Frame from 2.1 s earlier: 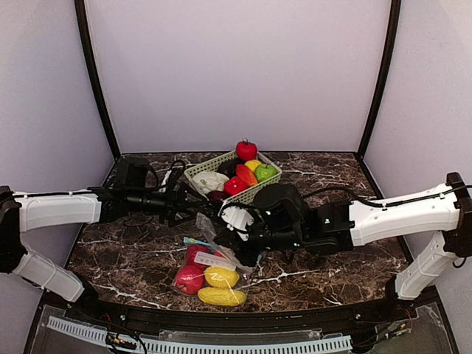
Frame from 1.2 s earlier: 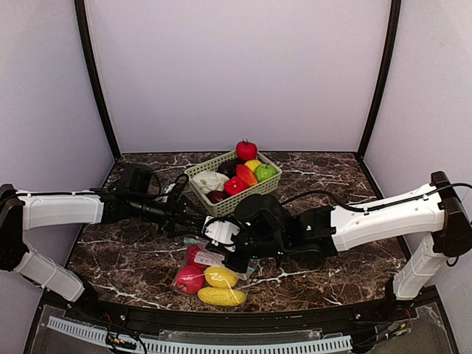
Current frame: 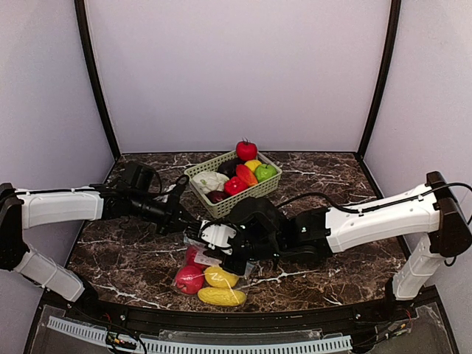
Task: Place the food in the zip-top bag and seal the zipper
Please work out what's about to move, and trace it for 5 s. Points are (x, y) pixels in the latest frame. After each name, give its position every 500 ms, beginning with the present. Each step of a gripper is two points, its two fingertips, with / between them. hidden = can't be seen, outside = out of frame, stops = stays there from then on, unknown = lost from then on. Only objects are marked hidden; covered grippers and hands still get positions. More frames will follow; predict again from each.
empty clear zip-top bag: (219, 250) (213, 220) (217, 215) (222, 227) (230, 229) (232, 231) (233, 232) (232, 231) (228, 226) (221, 220) (213, 216)
robot's left gripper: (199, 226)/(199, 226) (201, 201)/(201, 201) (207, 196)/(207, 197) (209, 211)/(208, 212) (210, 215)/(209, 215) (215, 205)/(209, 213) (218, 204)/(217, 206) (217, 204)/(217, 204) (210, 197)/(210, 198) (203, 188)/(203, 189) (193, 184)/(193, 184)
robot's right gripper: (205, 254)/(206, 249) (225, 212)/(242, 190) (225, 194)/(230, 184) (224, 199)/(225, 193) (223, 198)/(223, 198) (223, 200)/(223, 200) (221, 201)/(221, 201) (222, 201)/(222, 201) (225, 203)/(226, 202) (228, 204)/(228, 203) (231, 208)/(231, 207)

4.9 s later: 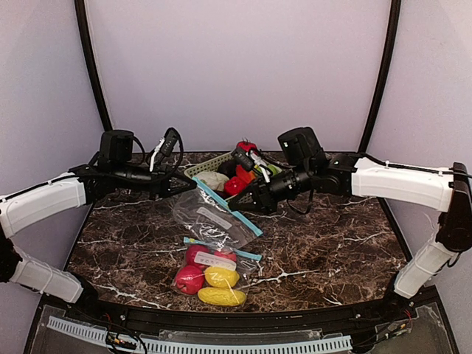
empty clear zip-top bag: (215, 217) (209, 215) (203, 212) (197, 209) (205, 213) (212, 226) (214, 229) (214, 229) (220, 221) (235, 205) (228, 209)
robot's left gripper: (195, 184)/(195, 184) (189, 183)/(189, 183) (182, 178)/(182, 178) (177, 174)/(177, 174) (185, 182)/(185, 182) (196, 200)/(196, 200) (196, 200)/(196, 200) (196, 200)/(196, 200) (193, 188)/(196, 200) (182, 174)/(193, 177) (204, 190)/(215, 185)
robot's right gripper: (230, 207)/(230, 207) (232, 210)/(232, 209) (233, 212)/(233, 212) (237, 215)/(238, 215) (240, 221)/(245, 214) (233, 212)/(237, 207) (231, 218)/(234, 214) (230, 221)/(231, 220) (238, 212)/(238, 212) (257, 191)/(257, 191) (227, 210)/(227, 210)

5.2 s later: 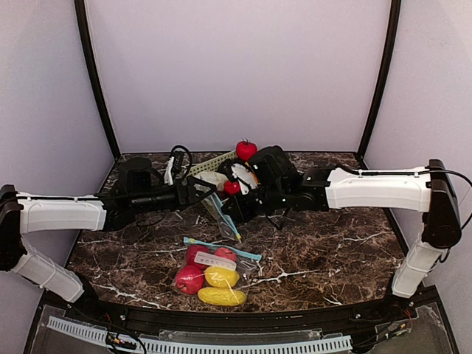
empty clear zip-top bag: (223, 214) (222, 207) (221, 206) (222, 209) (220, 211) (229, 209) (258, 204) (272, 205) (262, 210) (255, 215) (255, 215)
robot's left gripper: (204, 194)/(216, 188) (201, 204)/(214, 198) (203, 206)/(216, 200) (201, 214)/(215, 209) (196, 218)/(205, 217) (189, 217)/(207, 216) (174, 186)/(195, 189) (198, 196)/(217, 195) (210, 189)/(227, 190) (210, 189)/(226, 192) (207, 190)/(224, 196)
robot's right gripper: (223, 209)/(224, 209) (221, 205)/(222, 205) (217, 207)/(217, 207) (218, 208)/(219, 208) (235, 197)/(236, 197) (236, 199)/(237, 199) (269, 189)/(270, 189) (272, 210)/(272, 210) (256, 212)/(256, 212) stops

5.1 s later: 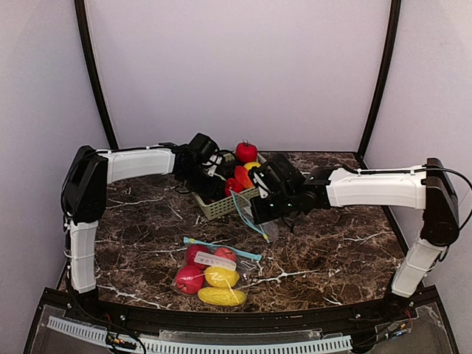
pale green plastic basket: (230, 186) (229, 186) (229, 187) (228, 187) (224, 190) (216, 195) (211, 199) (210, 200) (210, 200) (209, 201) (206, 202)
dark red apple: (212, 198) (211, 198) (209, 198) (208, 200) (202, 203) (191, 208) (183, 211) (182, 212) (182, 212) (180, 212) (177, 212)
red tomato with stem: (246, 152) (246, 152) (246, 153) (246, 154) (243, 157) (237, 163) (233, 168) (232, 168) (232, 168) (232, 169) (231, 172)
bright red fruit: (233, 187) (232, 188) (230, 189) (229, 189) (224, 193) (214, 200) (207, 205) (207, 206) (207, 206) (206, 207) (203, 210)
orange-red mango: (243, 177) (243, 177) (243, 178) (242, 179) (237, 182) (228, 189) (222, 193) (221, 194) (221, 194) (220, 195) (218, 197)
yellow lemon: (252, 169) (252, 169) (251, 170) (251, 171) (248, 174) (241, 181) (236, 186) (235, 187) (235, 187) (235, 188) (234, 191)
green apple: hidden hidden hidden hidden (257, 182) (248, 190) (242, 195) (242, 196) (242, 196) (240, 198) (236, 201)
dark purple eggplant: (229, 168) (228, 169) (228, 170) (227, 171) (224, 174) (217, 179) (212, 183) (212, 184) stops
pale green cabbage: (209, 182) (209, 183) (209, 183) (207, 183) (203, 185) (194, 190) (188, 193) (187, 193) stops
robot's left gripper: (205, 190)/(222, 197) (208, 191)/(220, 196) (202, 187)/(215, 190) (203, 192)/(220, 195) (191, 199)/(208, 203) (177, 206)/(194, 210) (179, 207)/(197, 212) (176, 204)/(190, 208) (177, 202)/(194, 203) (172, 213)/(192, 212) (170, 212)/(188, 212)

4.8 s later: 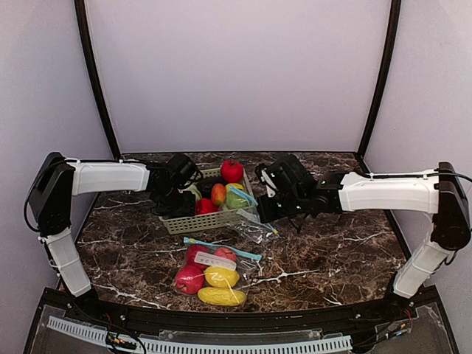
empty clear zip-top bag: (251, 216) (249, 216) (249, 215) (246, 214) (244, 213) (235, 209) (232, 206) (232, 202) (231, 204) (242, 201) (240, 206)
dark red apple: (178, 212) (175, 212) (177, 196) (176, 197) (174, 210) (173, 212) (173, 212) (173, 212) hidden (173, 212) (173, 212)
bright red fruit: (205, 209) (199, 213) (198, 215) (198, 215) (197, 215) (197, 215) (197, 215) (197, 215) hidden (197, 215) (197, 215)
robot's left gripper: (171, 212)/(191, 212) (167, 209)/(185, 209) (167, 190)/(184, 188) (164, 191)/(181, 190) (161, 207)/(185, 205) (179, 179)/(204, 174) (211, 197)/(234, 192) (201, 196)/(223, 192) (186, 207)/(210, 207) (196, 161)/(224, 170) (207, 171)/(230, 189)
robot's right gripper: (259, 208)/(259, 208) (259, 208)/(259, 208) (261, 206)/(261, 206) (255, 205)/(256, 205) (253, 206)/(253, 206) (243, 201)/(243, 201) (237, 201)/(237, 200) (237, 197)/(237, 197) (245, 197)/(246, 197) stops

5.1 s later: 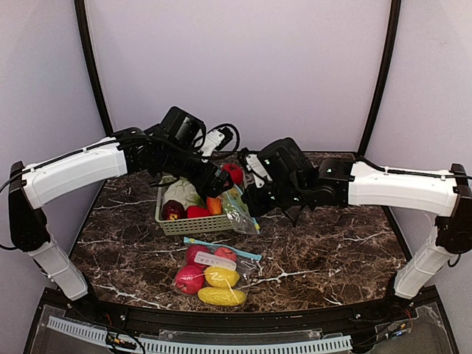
empty clear zip-top bag: (240, 207) (239, 204) (233, 204) (232, 195) (230, 188) (229, 188) (230, 193) (228, 192) (231, 195) (240, 198) (250, 200)
robot's left gripper: (209, 167)/(232, 186) (216, 171)/(227, 182) (220, 184)/(220, 184) (215, 180)/(216, 180) (211, 183)/(211, 183) (211, 185)/(212, 185) (213, 187)/(214, 187) (209, 184)/(209, 184) (211, 188)/(212, 188) (213, 196)/(221, 196) (173, 187)/(198, 188)
robot's right gripper: (243, 198)/(243, 198) (243, 199)/(243, 199) (246, 198)/(246, 198) (240, 198)/(265, 195) (258, 203)/(277, 206) (248, 197)/(272, 202) (239, 189)/(269, 193) (244, 191)/(274, 195) (252, 194)/(260, 195) (261, 198)/(262, 198) (275, 198)/(275, 198)

